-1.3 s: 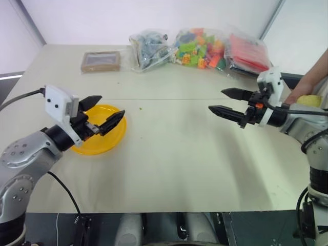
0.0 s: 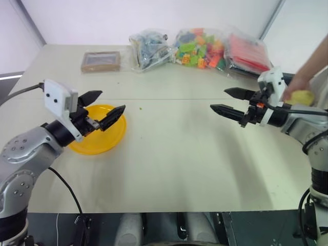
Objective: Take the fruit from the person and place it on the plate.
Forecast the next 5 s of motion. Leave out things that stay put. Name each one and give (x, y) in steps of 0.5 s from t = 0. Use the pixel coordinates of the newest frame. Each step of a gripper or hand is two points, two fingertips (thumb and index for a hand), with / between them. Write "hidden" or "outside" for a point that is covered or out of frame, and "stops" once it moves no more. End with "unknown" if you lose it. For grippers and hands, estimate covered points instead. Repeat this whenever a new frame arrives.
yellow pear: (300, 99) (166, 49) (107, 32) (107, 32) (105, 31) (104, 30) (102, 34) (105, 63) (101, 111) (100, 124) (107, 127)
left gripper: (102, 91)/(126, 106) (102, 89)/(126, 103) (87, 76)/(111, 79) (78, 63)/(103, 59) (83, 50)/(107, 47) (87, 38)/(110, 34) (89, 39)/(111, 36) (93, 67)/(114, 66) (91, 113)/(111, 113) (89, 127)/(108, 126) (92, 116)/(114, 116)
right gripper: (224, 91)/(210, 106) (224, 91)/(210, 106) (219, 74)/(205, 90) (215, 64)/(201, 81) (214, 66)/(200, 84) (213, 69)/(199, 87) (213, 71)/(198, 89) (207, 84)/(194, 103) (197, 102)/(187, 123) (195, 104)/(186, 126) (197, 106)/(188, 128)
human hand: (283, 100)/(286, 100) (154, 44)/(157, 41) (94, 24)/(98, 21) (95, 22)/(99, 20) (93, 21)/(97, 19) (91, 20)/(96, 18) (156, 54)/(155, 51) (245, 96)/(236, 93) (282, 109)/(268, 105) stops

